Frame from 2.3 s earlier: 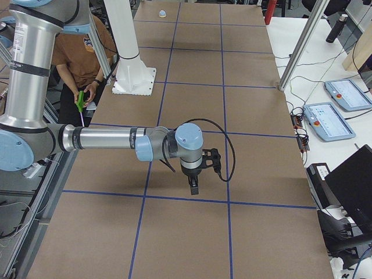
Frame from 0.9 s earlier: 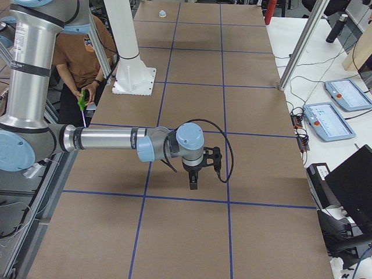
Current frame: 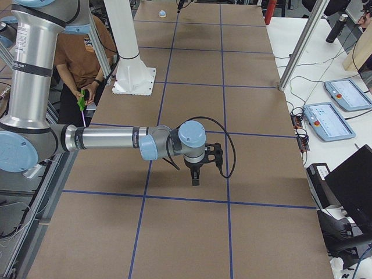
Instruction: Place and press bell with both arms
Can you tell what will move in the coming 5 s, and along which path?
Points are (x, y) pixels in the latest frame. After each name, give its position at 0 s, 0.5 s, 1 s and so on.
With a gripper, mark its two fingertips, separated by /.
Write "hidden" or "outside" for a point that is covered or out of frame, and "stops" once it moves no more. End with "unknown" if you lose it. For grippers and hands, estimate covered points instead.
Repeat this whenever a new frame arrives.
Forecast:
robot's left gripper: (180, 7)/(177, 12) (171, 6)/(168, 10) (167, 6)/(165, 10) (167, 7)/(164, 11) (168, 10)/(165, 14) (168, 11)/(164, 15) (166, 11)/(163, 15) stops

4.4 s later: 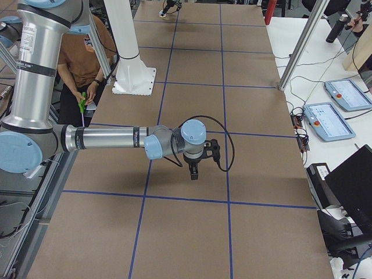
small blue and white bell: (163, 14) (163, 14) (163, 14) (163, 14) (163, 14) (163, 14) (175, 21) (186, 36) (196, 51) (198, 62) (197, 71)
robot's left gripper: (165, 11)/(161, 15) (164, 11)/(161, 15) (164, 11)/(161, 15) (163, 12)/(161, 15) (163, 12)/(160, 15) (164, 12)/(162, 14) (175, 18)/(173, 21) (190, 28)/(189, 32) (198, 48)/(197, 53) (198, 68)/(199, 73) (196, 75)/(196, 81)

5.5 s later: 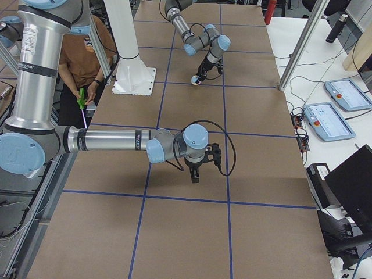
robot's left gripper: (195, 77)/(195, 83) (199, 74)/(199, 82) (207, 57)/(208, 63) (206, 36)/(206, 40) (205, 22)/(204, 27) (205, 15)/(203, 20) (204, 13)/(202, 18) (203, 12)/(201, 18) (204, 12)/(202, 18) (204, 12)/(201, 18) (203, 8)/(200, 13)
robot's right gripper: (192, 160)/(194, 178) (194, 158)/(197, 176) (206, 141)/(208, 158) (211, 103)/(210, 117) (199, 83)/(199, 88) (199, 77)/(199, 77) (196, 77)/(196, 77) (196, 79)/(196, 79) (197, 80)/(197, 80) (201, 78)/(201, 78) (204, 99)/(204, 99)

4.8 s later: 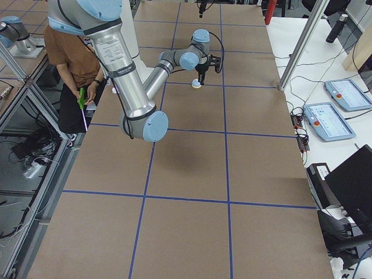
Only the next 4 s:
robot's left gripper: (203, 10)/(200, 16) (203, 1)/(200, 6) outside stops
robot's right gripper: (203, 90)/(203, 90) (207, 125)/(207, 125) (205, 164)/(205, 165) (196, 168)/(197, 183) (195, 166)/(196, 185) (195, 165)/(196, 185) (195, 166)/(197, 186) (196, 165)/(198, 185) (198, 163)/(201, 182)

